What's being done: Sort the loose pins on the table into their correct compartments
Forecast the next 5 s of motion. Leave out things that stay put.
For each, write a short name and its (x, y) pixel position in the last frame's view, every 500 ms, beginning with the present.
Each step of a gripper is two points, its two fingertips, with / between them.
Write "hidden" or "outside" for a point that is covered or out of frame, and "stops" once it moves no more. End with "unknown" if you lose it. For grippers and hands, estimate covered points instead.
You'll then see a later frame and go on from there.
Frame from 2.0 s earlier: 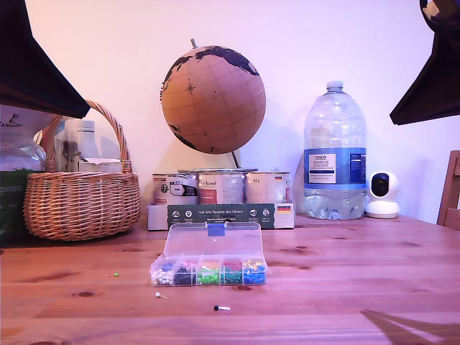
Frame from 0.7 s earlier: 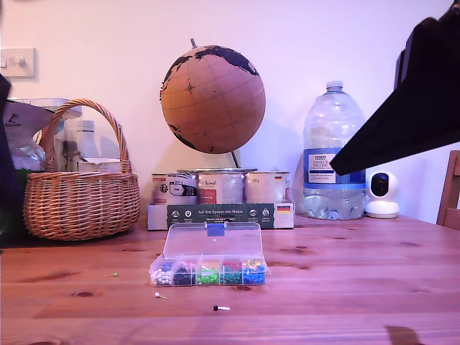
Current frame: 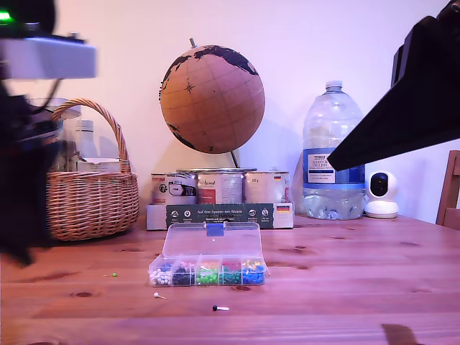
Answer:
left gripper: (26, 262)/(47, 243) (78, 230)/(92, 217) (86, 241)/(98, 229) (93, 251)/(104, 240) (105, 231)/(112, 223) (115, 249)/(122, 240) (117, 258)/(124, 249) (111, 273)/(118, 264) (107, 275)/(115, 266) (111, 277)/(118, 269) (112, 277)/(118, 270)
right gripper: (333, 167)/(330, 164) (332, 165)/(329, 162) (328, 159)/(325, 156) (326, 157)/(323, 154) stops

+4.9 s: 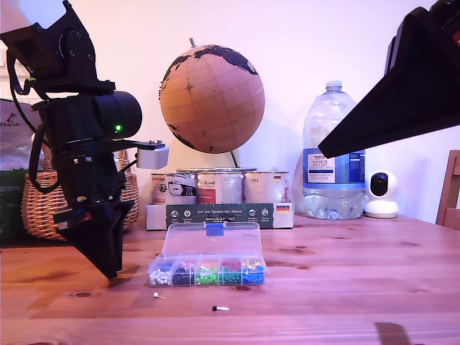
green-headed pin: hidden hidden (110, 273) (107, 273) (107, 262) hidden hidden hidden hidden hidden (209, 272)
left gripper: (112, 277)/(118, 270) (113, 276)/(117, 270) (113, 274)/(116, 271) (109, 274)/(111, 272) (108, 263)/(110, 261) (130, 230)/(132, 228) (190, 215)/(191, 213) (215, 222)/(216, 219) (212, 245)/(213, 243) (212, 258)/(213, 256) (210, 250)/(211, 247)

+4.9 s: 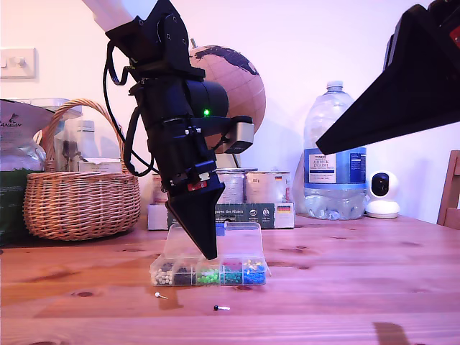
left gripper: (211, 258)/(212, 254) (207, 220)/(208, 217) (203, 182)/(204, 180) (195, 153)/(196, 152) (122, 209)/(126, 206) (138, 216)/(145, 211) (146, 227)/(158, 219) (142, 243)/(154, 234) (149, 257)/(161, 248) (148, 275)/(159, 267) (147, 290)/(159, 282)
right gripper: (322, 151)/(319, 149) (322, 151)/(319, 148) (321, 150)/(318, 147) (320, 148)/(317, 145) (320, 148)/(317, 145) (317, 144)/(314, 141) (316, 142)/(313, 139) (316, 141)/(313, 138) (316, 141)/(313, 138) (316, 143)/(313, 140) (317, 144)/(314, 142)

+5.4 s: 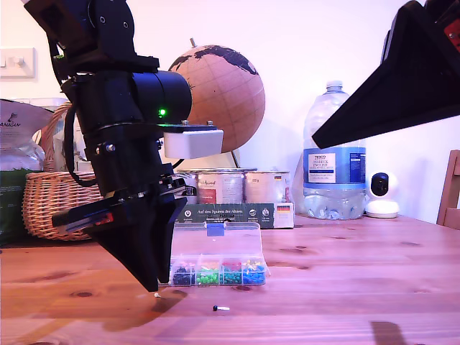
white-headed pin: (160, 295) (160, 295) (160, 295) (160, 295) (160, 295) (161, 297) (164, 283) (167, 247) (168, 240) (165, 247) (165, 252)
left gripper: (152, 290)/(164, 281) (153, 292)/(163, 285) (153, 294)/(161, 288) (154, 296)/(160, 292) (155, 295)/(158, 293) (156, 297)/(159, 294) (160, 283)/(162, 281) (163, 247)/(166, 245) (165, 241)/(166, 238) (162, 247)/(164, 245) (162, 252)/(164, 250)

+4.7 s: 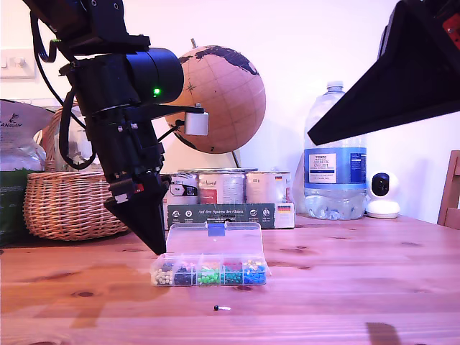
white-headed pin: (163, 253) (167, 251) (166, 255) (165, 272) stops
left gripper: (160, 254)/(162, 252) (164, 252)/(165, 249) (164, 252)/(165, 249) (163, 252)/(166, 249) (164, 252)/(168, 247) (184, 248)/(188, 244) (205, 244)/(207, 241) (209, 255)/(212, 249) (205, 273)/(209, 265) (209, 290)/(213, 280) (213, 306)/(218, 295)
right gripper: (313, 141)/(310, 138) (313, 141)/(310, 138) (313, 141)/(310, 138) (313, 141)/(310, 138) (313, 148)/(310, 145) (309, 182)/(307, 179) (306, 216)/(304, 213) (304, 228)/(302, 225) stops

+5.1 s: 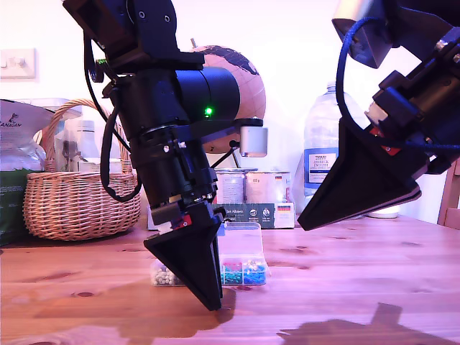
black-headed pin: (221, 308) (221, 308) (221, 308) (221, 308) (221, 308) (214, 302) (202, 290) (190, 279) (189, 268) (189, 257) (188, 246)
left gripper: (214, 309)/(218, 298) (216, 310)/(220, 301) (218, 311)/(221, 304) (219, 311)/(221, 306) (217, 310)/(219, 306) (209, 303)/(211, 300) (198, 292)/(199, 289) (186, 281)/(188, 278) (186, 270)/(187, 267) (186, 259)/(187, 256) (185, 247)/(187, 245)
right gripper: (303, 226)/(300, 224) (303, 226)/(300, 224) (303, 226)/(300, 224) (303, 226)/(300, 223) (302, 225)/(299, 222) (299, 220)/(296, 217) (293, 211)/(291, 208) (288, 203)/(287, 200) (284, 204)/(283, 202) (279, 205)/(280, 204) (275, 206)/(277, 206)

